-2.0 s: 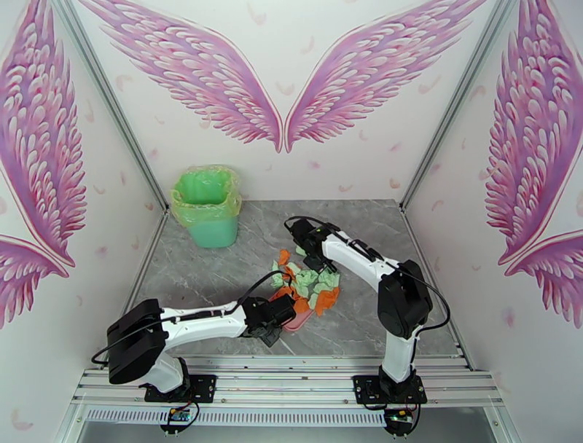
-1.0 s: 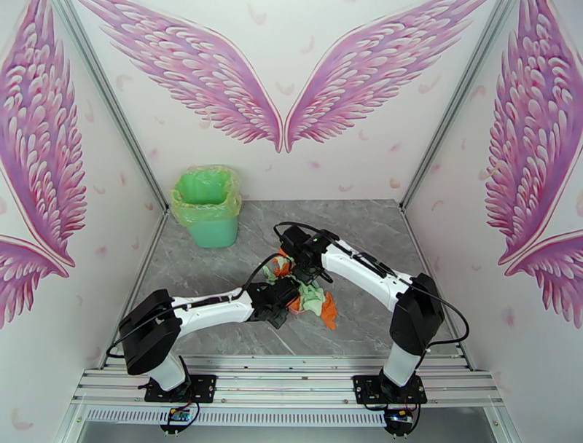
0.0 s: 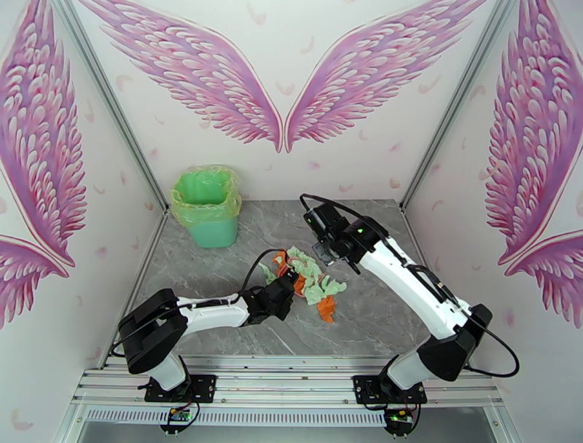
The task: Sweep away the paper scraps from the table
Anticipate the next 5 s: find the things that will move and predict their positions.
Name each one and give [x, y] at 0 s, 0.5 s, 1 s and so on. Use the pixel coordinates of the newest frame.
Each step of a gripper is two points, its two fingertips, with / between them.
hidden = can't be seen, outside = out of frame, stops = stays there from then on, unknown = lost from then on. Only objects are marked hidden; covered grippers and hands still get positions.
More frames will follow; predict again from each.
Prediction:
pink dustpan: [291, 284] [294, 280] [296, 254] [280, 227] [233, 186] [219, 179] [199, 180] [198, 178] [198, 176] [196, 172] [193, 168]
green hand brush: [325, 255] [342, 260] [350, 273] [347, 272] [345, 272] [343, 272] [342, 272] [340, 273] [338, 274] stops
orange paper scrap: [299, 285] [302, 284] [295, 258] [277, 232] [230, 190] [214, 180] [195, 180] [197, 176] [198, 172] [200, 170] hidden
light green paper scrap: [307, 268] [312, 270] [308, 244] [292, 216] [242, 172] [225, 165] [203, 168] hidden hidden hidden hidden
light green paper scrap: [333, 287] [349, 305] stops
light green paper scrap: [313, 294] [319, 294] [298, 291] stops
left gripper: [276, 299]/[281, 304] [278, 295]/[283, 300] [278, 271]/[283, 275] [261, 244]/[267, 249] [220, 205]/[226, 209] [209, 194]/[213, 200] [187, 190]/[193, 194] [192, 189]/[199, 193] [199, 188]/[205, 191] stops
right gripper: [323, 254]/[330, 251] [340, 260]/[346, 256] [349, 274]/[354, 270] [348, 276]/[353, 271] [347, 276]/[352, 271] [346, 276]/[350, 271] [345, 276]/[349, 271] [345, 278]/[348, 272] stops

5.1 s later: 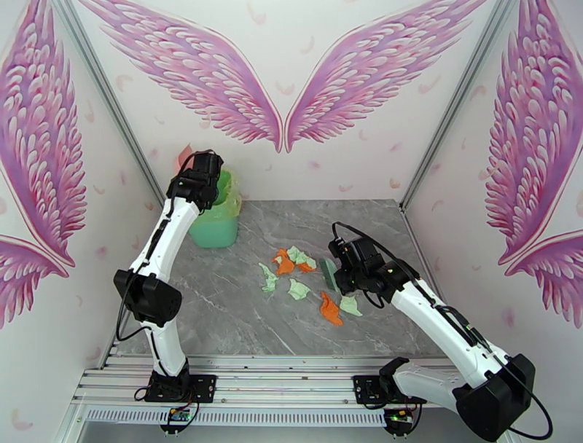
pink dustpan: [192, 167] [195, 170] [231, 240] [232, 251] [234, 258] [238, 257] [239, 259] stops
green hand brush: [334, 275] [336, 270] [310, 248] [281, 253] [268, 263] [285, 267] [294, 252] [287, 228] [295, 238] [312, 252] [344, 276]
orange paper scrap: [284, 263] [284, 263] [284, 263] [284, 263] [285, 262] [292, 260] [299, 258] stops
light green paper strip: [269, 277] [269, 277] [269, 277] [269, 277] [271, 279] [283, 281] [296, 279] stops
light green paper scrap: [301, 257] [301, 257] [301, 257] [301, 257] [301, 257] hidden hidden [313, 254] stops
left gripper: [197, 186]/[203, 189] [180, 198]/[188, 201] [210, 259]/[215, 263] [211, 269]/[217, 273] [214, 274]/[220, 279] [217, 273]/[223, 277] stops
right gripper: [342, 280]/[344, 273] [342, 274]/[343, 268] [320, 249]/[321, 242] [291, 252]/[291, 245] [279, 258]/[279, 252] [297, 263]/[297, 257] [307, 250]/[308, 244] [300, 229]/[302, 223] [307, 238]/[310, 232] [320, 250]/[323, 245] [346, 270]/[351, 267]

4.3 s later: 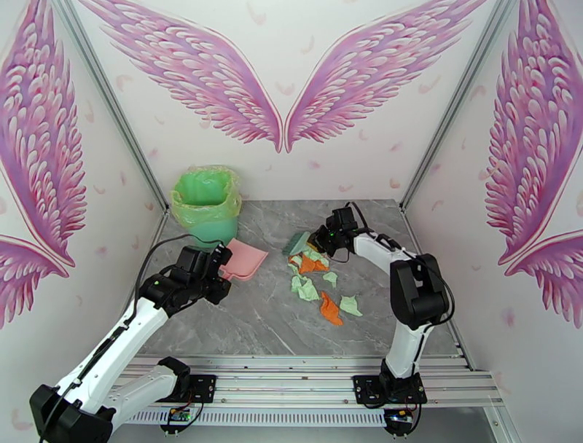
pink dustpan: [240, 262] [241, 262] [241, 262] [242, 262] [243, 261] [244, 262] [252, 274] [265, 290] [266, 312] [267, 318] [272, 311]
green hand brush: [301, 243] [333, 268] [366, 293] [372, 305] [352, 306] [334, 302] [320, 281] [342, 247] hidden hidden hidden
orange paper scrap: [330, 309] [330, 309] [330, 309] [329, 309] [327, 308] [321, 303] [300, 292] stops
light green paper scrap: [349, 305] [349, 305] [349, 305] [347, 304] [343, 301] [336, 294] [318, 278] [316, 277] [316, 277] [316, 277] [311, 283]
light green paper scrap: [308, 291] [308, 291] [308, 291] [308, 291] [308, 291] [305, 291] [283, 287] stops
light green paper strip: [296, 278] [296, 278] [296, 278] [296, 278] [296, 278] [295, 278] [281, 271] stops
small light green paper scrap: [331, 278] [331, 278] [331, 278] [331, 278] hidden hidden hidden [324, 263] [324, 263] [324, 263] [321, 268]
left gripper: [220, 275]/[225, 280] [220, 276]/[225, 280] [220, 276]/[226, 281] [221, 276]/[226, 281] [221, 276]/[227, 280] [222, 276]/[227, 280] [230, 285]/[235, 290] [243, 299]/[247, 304] [247, 321]/[252, 327] [250, 327]/[255, 332] [255, 321]/[260, 326]
right gripper: [312, 243]/[314, 238] [337, 264]/[342, 260] [363, 284]/[370, 282] [366, 293]/[373, 292] [346, 293]/[353, 292] [329, 288]/[336, 287] [318, 270]/[326, 269] [338, 239]/[345, 238] [325, 224]/[332, 220] [316, 229]/[323, 226] [304, 242]/[310, 238]

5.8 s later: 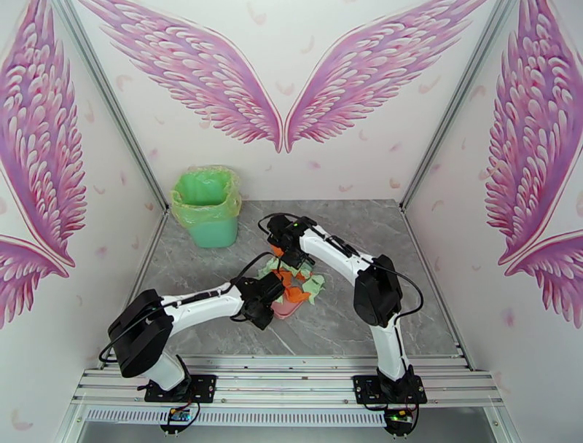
pink dustpan: [281, 300] [283, 293] [285, 286] [289, 274] [283, 250] [259, 215] [233, 187] [218, 179] [206, 171] [193, 178] [190, 187]
green hand brush: hidden hidden [307, 262] [329, 260] [342, 271] [340, 274] [336, 276] [333, 278] stops
orange paper scrap: [295, 294] [292, 294] [293, 290] [297, 276] [289, 250] [264, 216] [236, 186] [217, 177] [202, 172] [192, 179] [193, 188]
light green paper scrap: [277, 284] hidden hidden hidden hidden [254, 277] stops
left gripper: [263, 310]/[269, 314] [266, 303]/[271, 308] [268, 297]/[274, 302] [271, 287]/[277, 291] [263, 265]/[269, 270] [240, 233]/[245, 238] [221, 204]/[224, 210] [212, 195]/[214, 202] [201, 190]/[203, 196] [186, 193]/[190, 199] [181, 198]/[187, 202]
right gripper: [291, 262]/[298, 258] [293, 267]/[300, 263] [304, 260]/[310, 257] [328, 260]/[334, 256] [344, 274]/[348, 269] [345, 279]/[348, 273] [342, 280]/[345, 274] stops

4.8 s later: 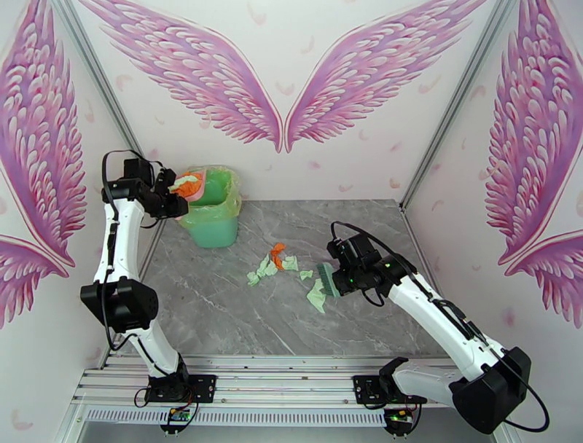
pink dustpan: [187, 188] [194, 187] [201, 175] [198, 178] [190, 177] [178, 173] [204, 157] [227, 230] [229, 243] [234, 245] [237, 246]
green hand brush: [332, 280] [332, 283] [333, 285] [329, 286] [328, 286] [327, 286] [319, 273] [271, 244] [246, 262] [268, 270] [290, 268]
orange paper scrap: [188, 188] [200, 188] [222, 191] [224, 194] hidden hidden hidden hidden hidden hidden hidden
light green paper scrap: [254, 277] [254, 277] [254, 277] [254, 277] [254, 277] [254, 277] [254, 277] [254, 277] [254, 277] [269, 282] [289, 287]
light green paper strip: [266, 267] [266, 267] [266, 267] [266, 267] [266, 267] [266, 267] [266, 267] [266, 267] [266, 267] [275, 272] [292, 275]
left gripper: [178, 200]/[183, 204] [184, 197]/[191, 200] [201, 189]/[208, 192] [201, 191]/[207, 194] [194, 191]/[200, 194] [185, 191]/[191, 193] [192, 184]/[200, 187] [207, 251]/[213, 255] [208, 265]/[214, 270] [213, 264]/[219, 269] [216, 264]/[222, 268]
right gripper: [340, 282]/[342, 275] [341, 285]/[342, 278] [340, 287]/[342, 280] [338, 289]/[340, 283] [338, 290]/[339, 283] [337, 290]/[339, 283] [329, 276]/[330, 270] [284, 242]/[285, 236] [260, 253]/[260, 247] [280, 263]/[280, 256] [301, 262]/[302, 256]

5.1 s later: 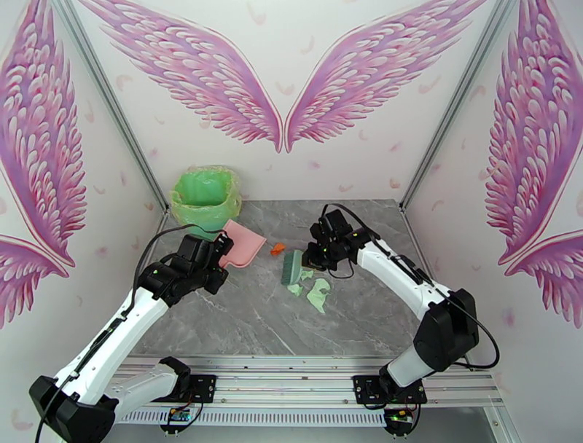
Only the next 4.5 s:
pink dustpan: [238, 246] [239, 248] [241, 250] [242, 253] [267, 280] [278, 302] [279, 309] [281, 317] [283, 318] [286, 312]
green hand brush: [296, 266] [300, 263] [303, 259] [307, 255] [343, 236] [345, 229] [330, 237] [314, 246] hidden hidden
orange paper scrap: [280, 250] [289, 255] [298, 260] [308, 265] [302, 262] [302, 262] [302, 262] [302, 262] [301, 265] [293, 274]
light green paper scrap: [294, 289] [294, 290] [294, 291] [293, 293] [293, 293] [293, 293] [293, 293] [293, 293] [293, 294] [298, 300]
light green paper strip: [297, 276] [296, 277] [296, 279] [295, 280] [295, 279] [295, 279] [295, 279] [295, 279] [294, 280] [294, 288]
light green paper scrap: hidden hidden hidden [311, 263] [311, 262] [311, 262] [311, 262] [311, 262] [310, 266] [306, 278]
left gripper: [217, 263]/[222, 268] [218, 265]/[224, 270] [220, 267]/[225, 272] [221, 269]/[227, 273] [243, 294]/[248, 299] [255, 309]/[260, 314] [258, 318]/[263, 323] [261, 327]/[267, 332] [264, 328]/[269, 332] [267, 322]/[272, 327]
right gripper: [307, 262]/[308, 255] [311, 259]/[313, 253] [315, 257]/[317, 250] [320, 254]/[322, 248] [349, 241]/[351, 234] [348, 232]/[353, 227] [330, 238]/[336, 234] [311, 245]/[318, 242] [302, 254]/[308, 251] [296, 267]/[303, 264]

